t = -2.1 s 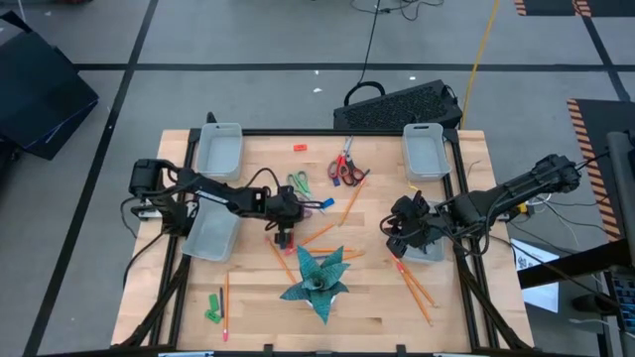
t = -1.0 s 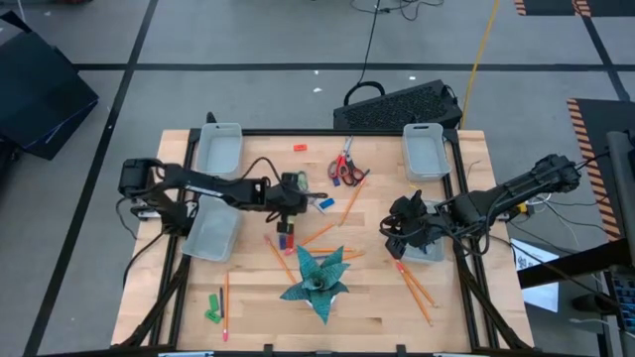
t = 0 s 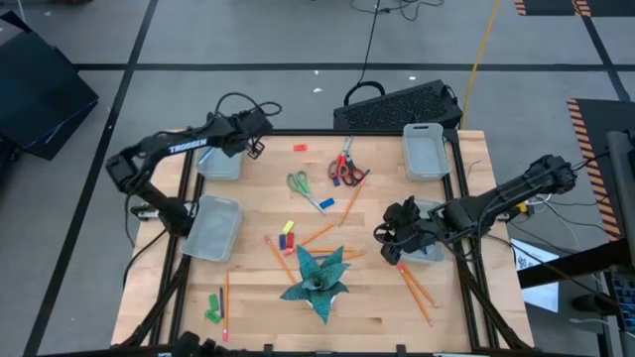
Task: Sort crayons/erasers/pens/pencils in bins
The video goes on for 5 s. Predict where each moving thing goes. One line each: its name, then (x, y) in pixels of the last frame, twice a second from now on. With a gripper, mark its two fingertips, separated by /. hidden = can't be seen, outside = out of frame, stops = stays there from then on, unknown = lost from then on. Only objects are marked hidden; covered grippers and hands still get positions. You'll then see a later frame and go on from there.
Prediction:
green-handled scissors: (304, 190) (304, 190) (304, 190) (304, 190) (304, 190) (304, 190) (303, 190) (301, 190) (295, 201) hidden hidden
blue eraser: (326, 203) (326, 203) (326, 203) (326, 203) (326, 203) (326, 203) (327, 202) (332, 193) stops
robot's left gripper: (236, 132)/(236, 132) (231, 137)/(231, 137) (227, 139)/(231, 141) (244, 133)/(253, 138) (279, 178)/(279, 189) (289, 182)/(289, 193) (293, 181)/(293, 191) (287, 192)/(287, 196) (279, 202)/(278, 204) (269, 189)/(269, 190) (217, 154)/(218, 155)

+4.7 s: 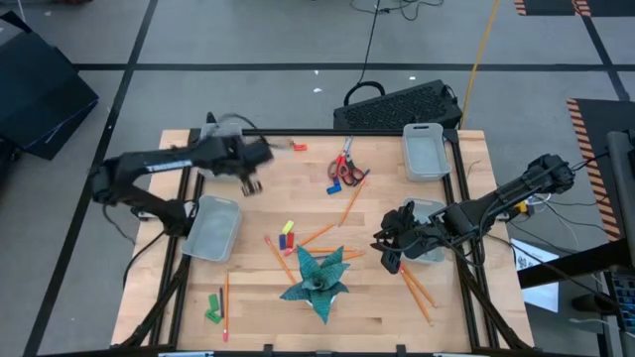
black and red scissors: (350, 166) (350, 166) (350, 166) (350, 166) (350, 166) (350, 166) (350, 166) (351, 165) (352, 161) (345, 169) (334, 178)
robot's left gripper: (247, 163)/(247, 163) (206, 162)/(207, 162) (201, 165)/(203, 167) (208, 161)/(218, 168) (263, 160)/(269, 170) (256, 156)/(263, 168) (269, 157)/(275, 168) (269, 157)/(275, 168) (269, 157)/(275, 168) (269, 156)/(276, 167) (283, 172)/(286, 184)
robot's right gripper: (371, 245)/(374, 238) (369, 243)/(372, 235) (369, 243)/(372, 236) (367, 242)/(370, 235) (353, 219)/(358, 212) (352, 175)/(357, 170) (354, 174)/(359, 169) (356, 173)/(357, 171) (357, 170)/(358, 169) (357, 184)/(358, 183) (343, 182)/(344, 181)

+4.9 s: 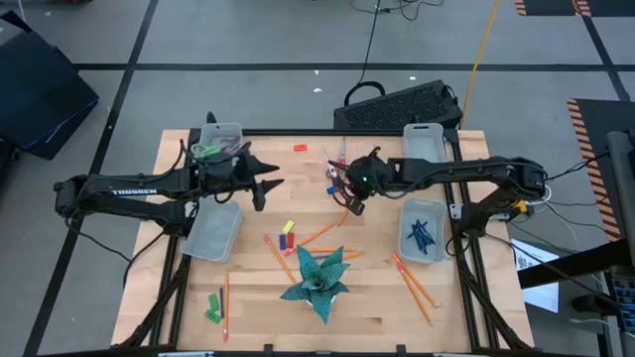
black and red scissors: (337, 178) (319, 174) (312, 169) (312, 165) (312, 162) (313, 160) (315, 157) (277, 155) (229, 152) (220, 157) (221, 161)
robot's left gripper: (280, 169)/(284, 181) (295, 179)/(297, 200) (311, 186)/(311, 206) (308, 168)/(310, 183) (307, 167)/(308, 171) (319, 162)/(323, 172) (318, 162)/(319, 164) (259, 138)/(261, 139) (221, 152)/(223, 152) (214, 167)/(217, 168) (208, 166)/(217, 170)
robot's right gripper: (347, 187)/(348, 185) (328, 174)/(329, 172) (326, 171)/(327, 169) (322, 167)/(323, 165) (323, 164)/(324, 162) (324, 161)/(325, 159) (324, 165)/(327, 160) (323, 199)/(331, 183) (328, 233)/(332, 216) (331, 252)/(334, 234) (331, 252)/(334, 235)

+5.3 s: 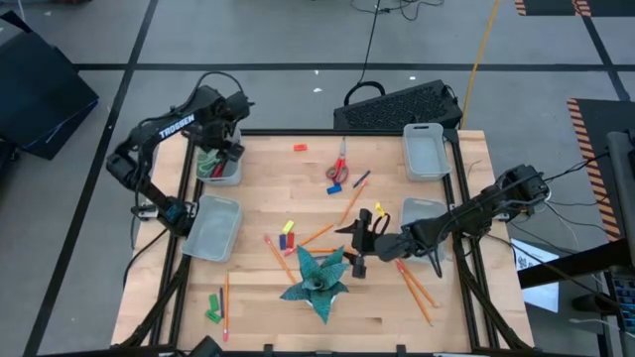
red-handled scissors: (339, 164) (339, 164) (339, 164) (339, 164) (339, 164) (339, 164) (339, 164) (339, 164) (338, 164) (330, 168) (321, 176)
robot's left gripper: (208, 154)/(218, 159) (267, 154)/(274, 161) (301, 183)/(308, 201) (312, 204)/(315, 224) (314, 202)/(317, 225) (318, 210)/(321, 233) (321, 212)/(325, 233) (324, 171)/(333, 188) (322, 156)/(335, 166) (317, 178)/(326, 183) (301, 191)/(310, 197)
robot's right gripper: (332, 249)/(335, 232) (334, 244)/(338, 228) (340, 246)/(343, 230) (340, 246)/(343, 230) (340, 246)/(343, 230) (346, 243)/(349, 226) (358, 244)/(361, 227) (365, 236)/(368, 220) (373, 247)/(376, 232) stops

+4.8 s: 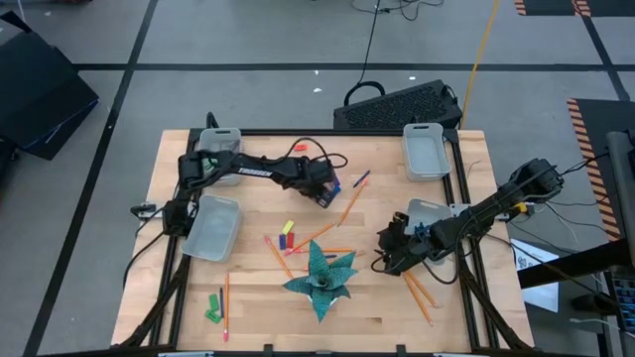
red-handled scissors: (323, 174) (317, 178) hidden hidden (224, 152) (225, 152) (225, 153) stops
robot's left gripper: (309, 189)/(317, 195) (297, 195)/(305, 201) (298, 199)/(298, 200) (253, 184)/(254, 185) (206, 167)/(208, 168) (213, 161)/(214, 161) (209, 163)/(217, 168) (246, 177)/(254, 185) (291, 185)/(293, 200) (293, 159)/(298, 172) (292, 160)/(300, 182)
robot's right gripper: (374, 250)/(377, 235) (372, 251)/(374, 236) (372, 251)/(374, 236) (370, 252)/(373, 237) (363, 254)/(366, 239) (357, 258)/(360, 242) (358, 260)/(360, 244) (354, 255)/(355, 239) (349, 239)/(351, 222) (344, 219)/(344, 202) (344, 218)/(344, 201)

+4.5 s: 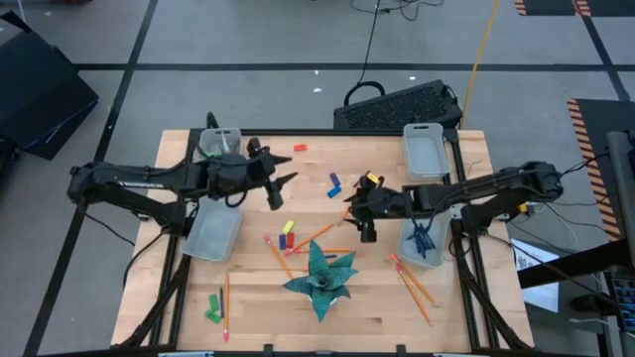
orange pencil: (352, 202) (352, 202) (352, 202) (352, 202) (352, 202) (358, 202) (389, 198) stops
dark blue crayon: (362, 178) (362, 178) (362, 178) (362, 178) hidden hidden hidden (372, 168) (378, 167) (378, 167) hidden
robot's left gripper: (293, 159)/(298, 172) (292, 160)/(300, 182) (289, 174)/(296, 192) (285, 199)/(291, 216) (274, 216)/(281, 229) (272, 218)/(278, 231) (274, 216)/(280, 229) (279, 192)/(287, 205) (289, 153)/(296, 165) (290, 138)/(295, 149) (288, 131)/(292, 143)
robot's right gripper: (344, 219)/(344, 202) (344, 218)/(344, 201) (355, 224)/(355, 207) (364, 232)/(363, 213) (355, 219)/(351, 202) (355, 192)/(353, 183) (358, 184)/(358, 177) (361, 153)/(368, 148) (376, 161)/(384, 158) (376, 164)/(384, 163) (373, 170)/(381, 171)

